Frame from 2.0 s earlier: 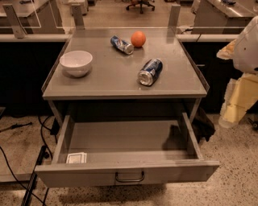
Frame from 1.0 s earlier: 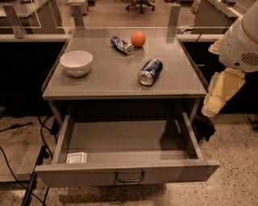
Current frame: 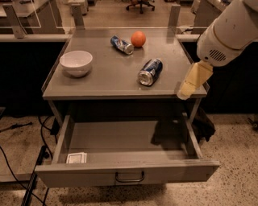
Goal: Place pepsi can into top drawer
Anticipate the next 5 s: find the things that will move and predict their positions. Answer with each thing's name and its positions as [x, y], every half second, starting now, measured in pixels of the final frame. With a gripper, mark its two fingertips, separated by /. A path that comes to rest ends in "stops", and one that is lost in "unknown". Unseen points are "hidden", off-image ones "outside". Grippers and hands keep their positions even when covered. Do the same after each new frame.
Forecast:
robot gripper with yellow fingers: [181, 97]/[199, 43] [174, 91]/[192, 42] [166, 84]/[185, 41] [160, 79]/[179, 39] [155, 77]/[176, 39] [150, 79]/[170, 44] [144, 80]/[166, 47] [142, 82]/[161, 53] [140, 81]/[157, 56] [139, 80]/[155, 59] [139, 80]/[154, 58]

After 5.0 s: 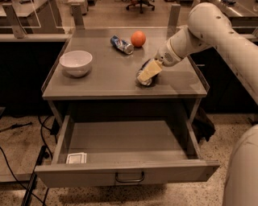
blue pepsi can: [148, 72] [152, 70] [156, 72] [158, 79] [158, 80] [161, 94] [160, 110] [158, 114] [156, 118] [153, 124] [149, 129]
robot gripper with yellow fingers: [139, 80]/[154, 58] [144, 78]/[157, 56] [149, 80]/[159, 55] [152, 87]/[158, 61] [152, 89]/[157, 64] [157, 104]/[158, 75] [156, 124]/[156, 90] [155, 129]/[154, 94] [153, 134]/[152, 98] [150, 140]/[149, 104] [146, 146]/[146, 110]

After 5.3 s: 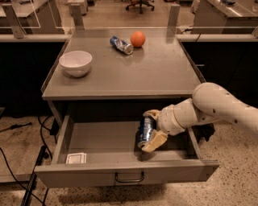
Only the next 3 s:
blue pepsi can: [147, 133] [144, 134] [141, 136] [139, 138] stops
robot gripper with yellow fingers: [144, 150]/[144, 114] [141, 150]/[143, 115] [137, 151]/[140, 118] [135, 152]/[138, 120] stops

